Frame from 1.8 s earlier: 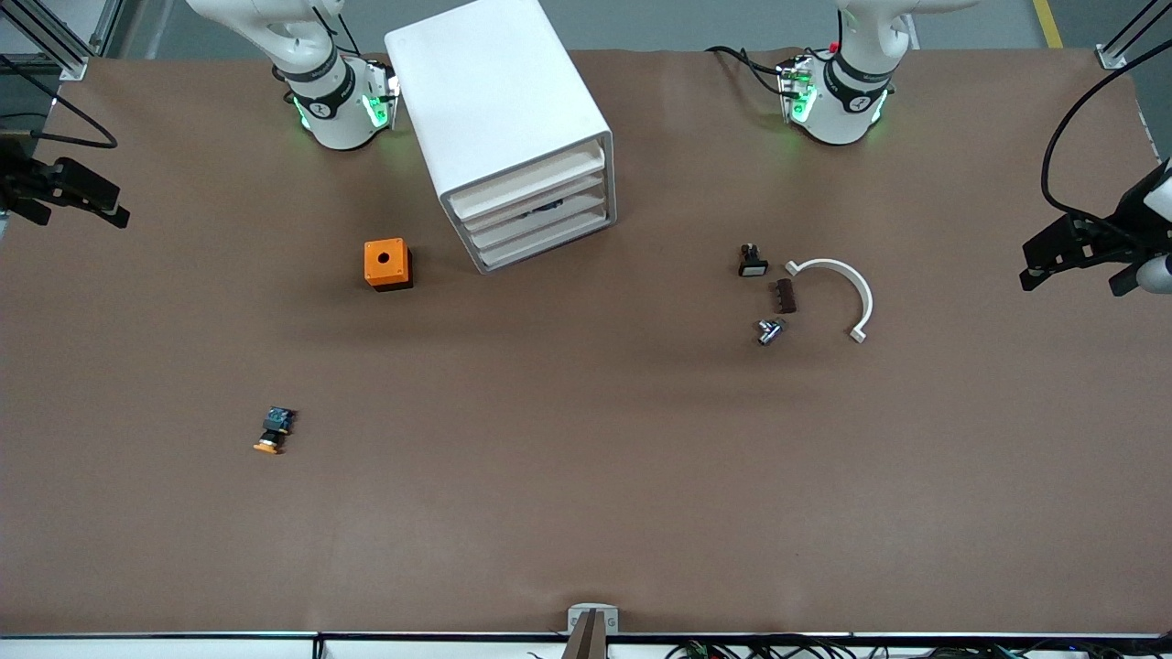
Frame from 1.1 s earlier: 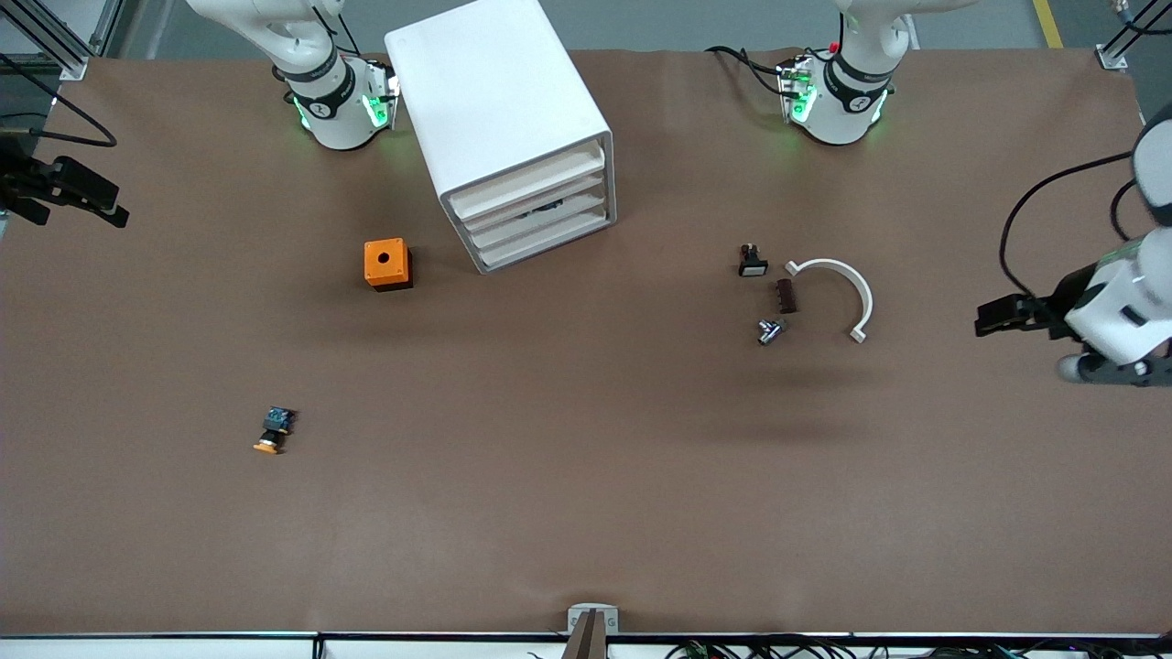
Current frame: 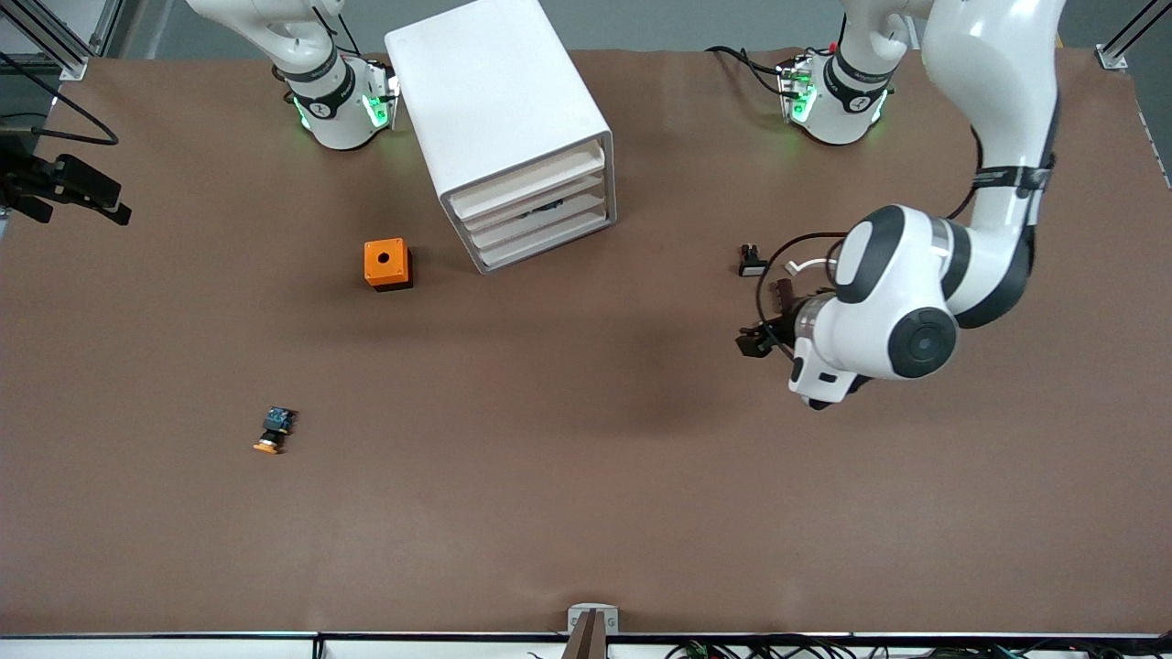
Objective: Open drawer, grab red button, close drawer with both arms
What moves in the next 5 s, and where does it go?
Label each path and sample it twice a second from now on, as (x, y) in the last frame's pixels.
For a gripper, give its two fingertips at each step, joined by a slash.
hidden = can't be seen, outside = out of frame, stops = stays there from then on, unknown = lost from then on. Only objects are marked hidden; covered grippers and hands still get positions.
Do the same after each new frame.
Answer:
white drawer: (515, 159) (515, 159) (515, 159) (515, 159) (515, 159) (515, 159) (516, 162) (523, 178) (536, 205) (541, 217) (546, 228)
red push button: hidden hidden hidden hidden hidden hidden hidden (549, 201) (563, 226) (568, 237) (574, 248)
robot's left gripper: (745, 333)/(792, 305) (650, 308)/(672, 259) (603, 263)/(609, 220) (580, 232)/(581, 210) (577, 201)/(576, 182) (581, 184)/(579, 173) (583, 184)/(582, 179) (593, 201)/(592, 197) (612, 231)/(612, 227) (630, 257)/(629, 252) (634, 291)/(641, 258)
robot's right gripper: (51, 216)/(124, 218) (56, 215)/(128, 216) (56, 215)/(129, 213) (57, 214)/(130, 212) (56, 212)/(129, 212) (54, 211)/(127, 211) (54, 209)/(127, 209) (103, 276)/(169, 277) (229, 260)/(289, 284) (427, 233)/(470, 272) (526, 234)/(557, 274)

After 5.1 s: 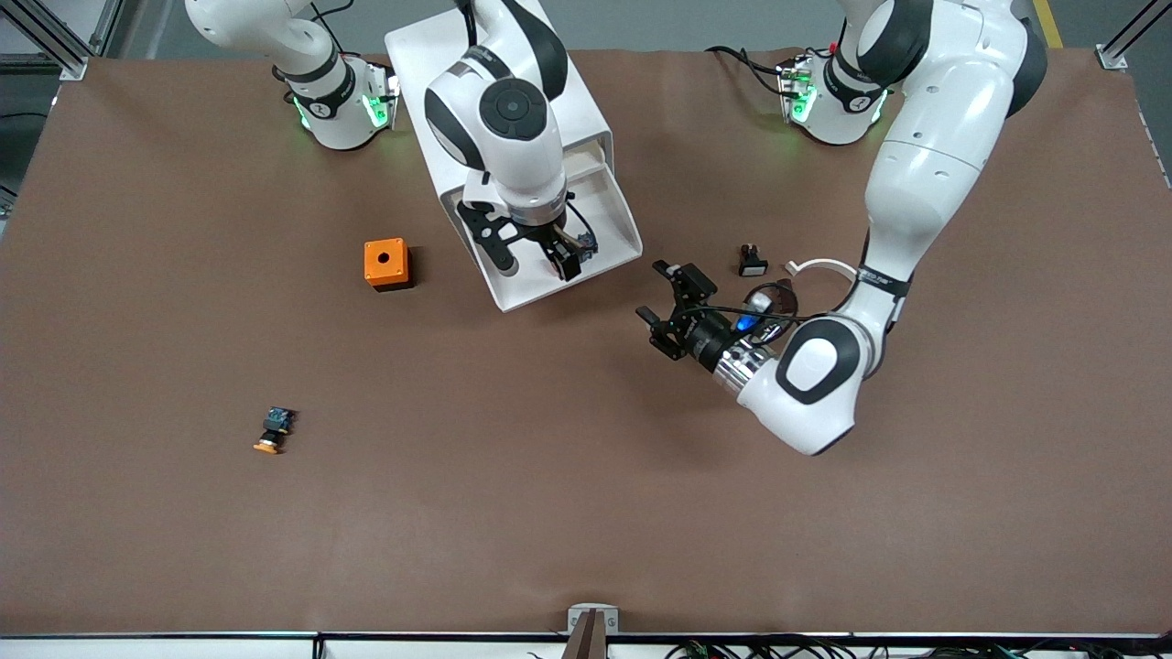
white drawer: (548, 231) (548, 231) (548, 231) (548, 231) (548, 231) (548, 231) (545, 226) (534, 202) (524, 179) (518, 167) (515, 159)
red push button: (575, 251) (573, 256) (576, 252) (549, 263) (428, 335) (333, 392) (320, 416) (326, 421) stops
robot's left gripper: (639, 306)/(654, 264) (669, 340)/(699, 292) (658, 375)/(692, 331) (644, 379)/(684, 341) (625, 362)/(668, 330) (595, 343)/(641, 317) (567, 317)/(615, 295) (539, 290)/(587, 273) (515, 256)/(562, 240) (503, 231)/(549, 215) (502, 226)/(548, 209)
robot's right gripper: (533, 234)/(563, 274) (553, 233)/(580, 272) (568, 240)/(580, 257) (544, 245)/(561, 261) (416, 326)/(440, 335) (315, 390)/(337, 394) (311, 413)/(331, 417) (313, 421)/(333, 426) (312, 421)/(338, 428) (280, 412)/(329, 421) (159, 354)/(215, 359)

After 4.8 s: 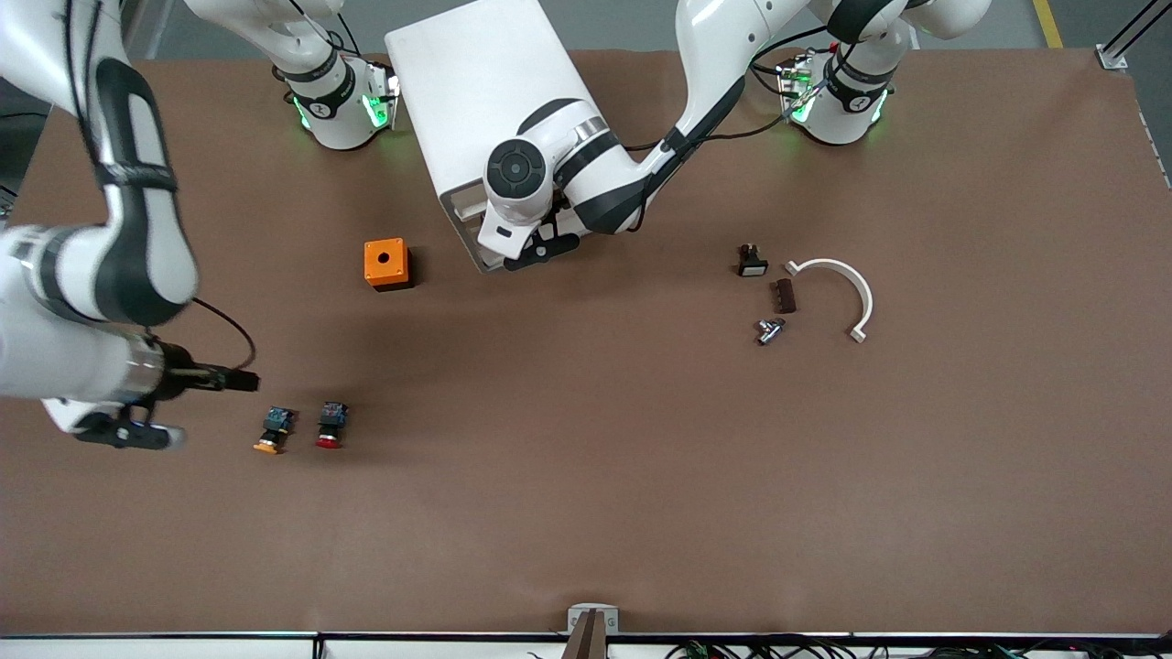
robot's left gripper: (502, 226)/(548, 210) (504, 228)/(549, 210) (523, 264)/(570, 246) (578, 325)/(625, 297) (666, 342)/(713, 306) (822, 334)/(880, 306) (918, 320)/(982, 303) (947, 279)/(1013, 271) (938, 247)/(1003, 243) (966, 230)/(1037, 227) (1001, 223)/(1078, 219)
robot's right gripper: (197, 377)/(251, 382) (110, 307)/(173, 310) (90, 272)/(158, 275) (103, 276)/(172, 277) (58, 265)/(133, 266) (60, 234)/(134, 235) (50, 194)/(125, 196) (40, 188)/(116, 190) (41, 190)/(118, 191) (43, 190)/(120, 190) (52, 191)/(128, 191)

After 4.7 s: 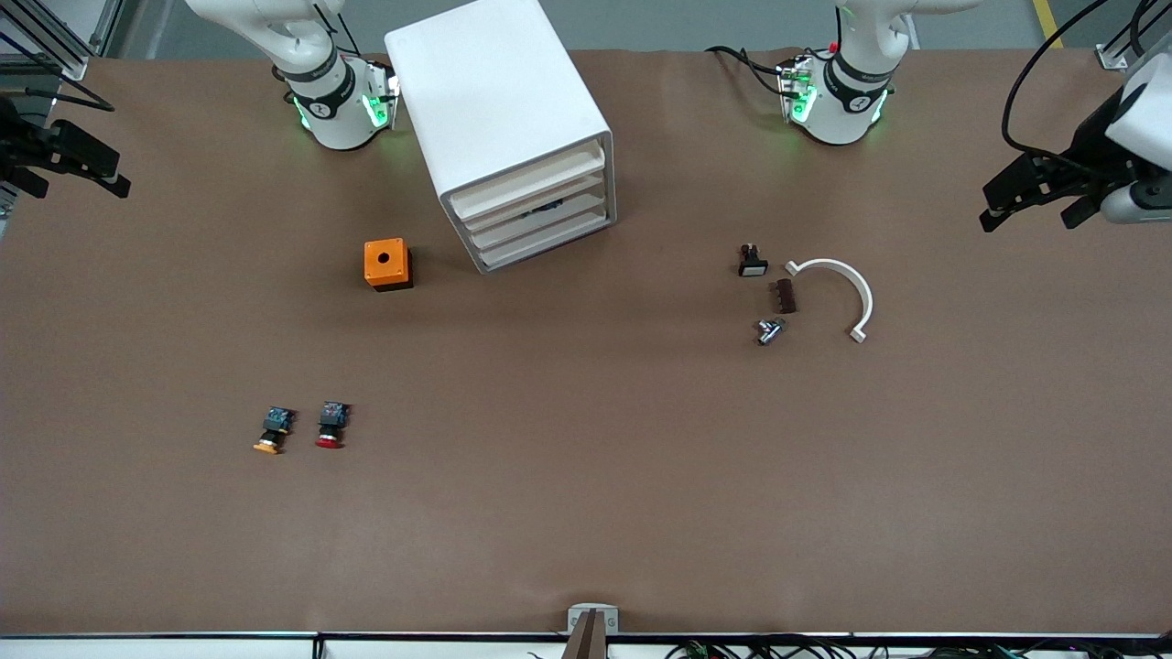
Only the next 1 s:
robot's left gripper: (986, 227)/(1062, 223) (1000, 225)/(1076, 221) (1000, 255)/(1076, 251)

